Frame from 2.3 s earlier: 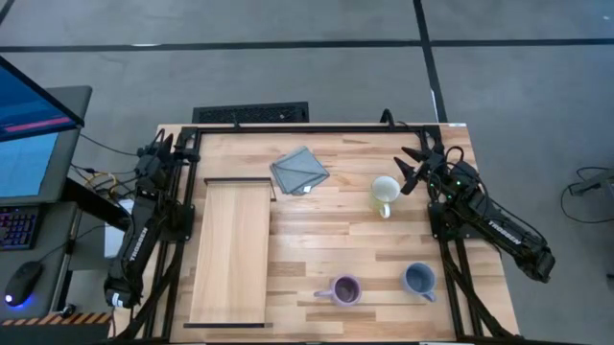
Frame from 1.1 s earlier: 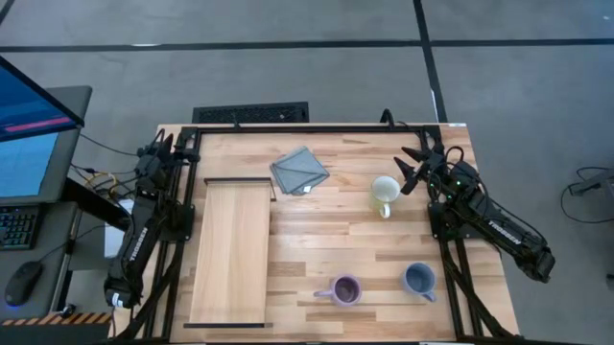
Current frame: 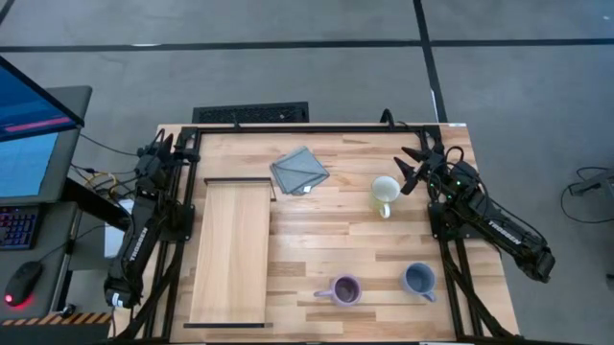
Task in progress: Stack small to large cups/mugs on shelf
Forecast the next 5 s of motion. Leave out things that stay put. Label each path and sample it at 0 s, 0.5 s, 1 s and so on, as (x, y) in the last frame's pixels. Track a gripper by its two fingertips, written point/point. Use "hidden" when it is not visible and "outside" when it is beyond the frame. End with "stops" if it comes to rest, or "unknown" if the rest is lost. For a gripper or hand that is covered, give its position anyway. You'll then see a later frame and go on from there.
robot's left gripper: (174, 135)/(181, 135) (174, 135)/(181, 134) (174, 134)/(180, 133) (185, 131)/(190, 131) (195, 131)/(199, 133) (206, 143)/(208, 149) (203, 150)/(204, 157) (203, 147)/(204, 151) stops

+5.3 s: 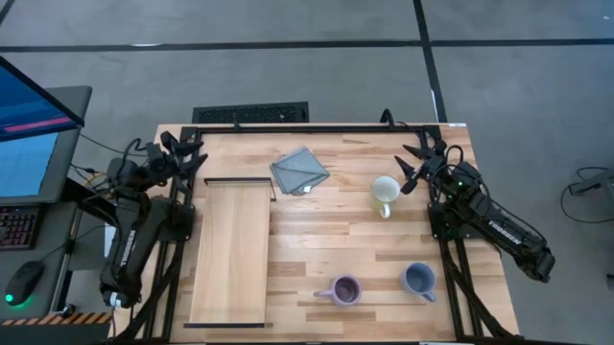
robot's left gripper: (203, 143)/(207, 154) (196, 134)/(199, 146) (233, 140)/(234, 152) (256, 149)/(258, 162) (265, 154)/(266, 168) (265, 152)/(266, 166) (265, 153)/(266, 166) (265, 154)/(266, 167) stops
robot's right gripper: (394, 156)/(403, 145) (395, 154)/(405, 143) (396, 153)/(405, 142) (395, 154)/(405, 143) (396, 153)/(405, 143) (399, 152)/(407, 141) (394, 151)/(401, 137) (377, 141)/(383, 129) (375, 159)/(381, 151) (381, 192)/(386, 187) (381, 199)/(386, 195)

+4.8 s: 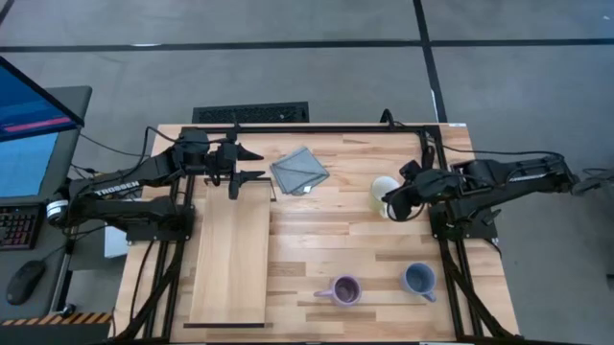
robot's right gripper: (381, 199)/(385, 195) (380, 200)/(387, 193) (379, 205)/(386, 196) (378, 202)/(386, 193) (378, 202)/(386, 193) (378, 202)/(386, 193) (378, 202)/(385, 192) (378, 201)/(386, 191) (380, 201)/(390, 194) (380, 207)/(393, 202) (384, 215)/(399, 211)

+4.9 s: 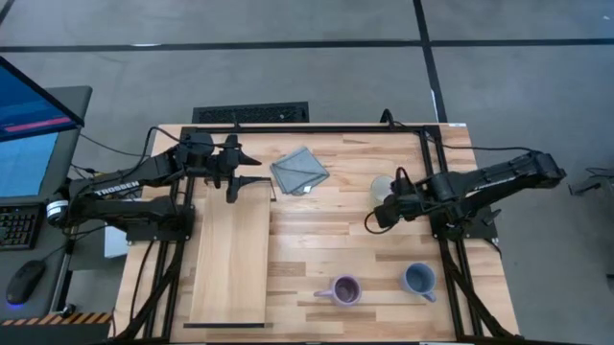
pale yellow mug with white interior: (385, 195) (385, 195) (385, 195) (385, 195) (383, 195) (381, 195) (379, 195) (375, 195) (370, 196) (366, 197) (343, 189)
robot's right gripper: (384, 216)/(399, 212) (381, 214)/(396, 209) (376, 212)/(391, 207) (371, 214)/(385, 208) (371, 213)/(386, 208) (377, 210)/(389, 207) (381, 208)/(385, 206) (381, 208)/(384, 206) (377, 209)/(380, 206) (373, 209)/(376, 205) (356, 196)/(359, 192)

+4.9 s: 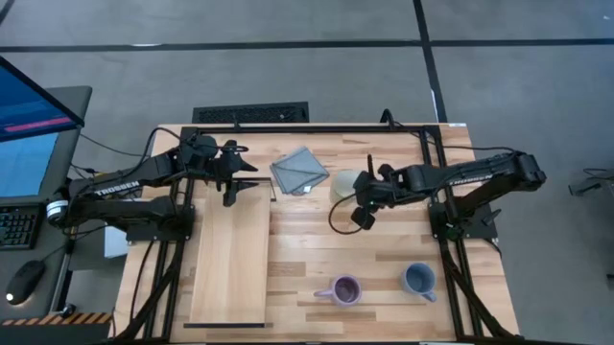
pale yellow mug with white interior: (346, 189) (322, 190) (303, 204) (297, 202) (293, 197) (290, 190) (286, 184) (288, 187) (282, 185) (273, 191) (260, 189)
robot's left gripper: (258, 170)/(259, 183) (258, 170)/(259, 183) (258, 171)/(258, 183) (256, 173)/(257, 185) (256, 169)/(257, 180) (255, 166)/(257, 178) (255, 161)/(258, 173) (252, 157)/(255, 169) (247, 152)/(250, 165) (245, 149)/(249, 162) (235, 140)/(239, 153)
robot's right gripper: (358, 198)/(360, 195) (338, 197)/(339, 192) (317, 211)/(317, 206) (311, 206)/(312, 202) (310, 202)/(310, 197) (307, 194)/(308, 189) (302, 189)/(303, 184) (306, 195)/(307, 191) (299, 191)/(300, 187) (290, 196)/(291, 191) (278, 192)/(278, 187)

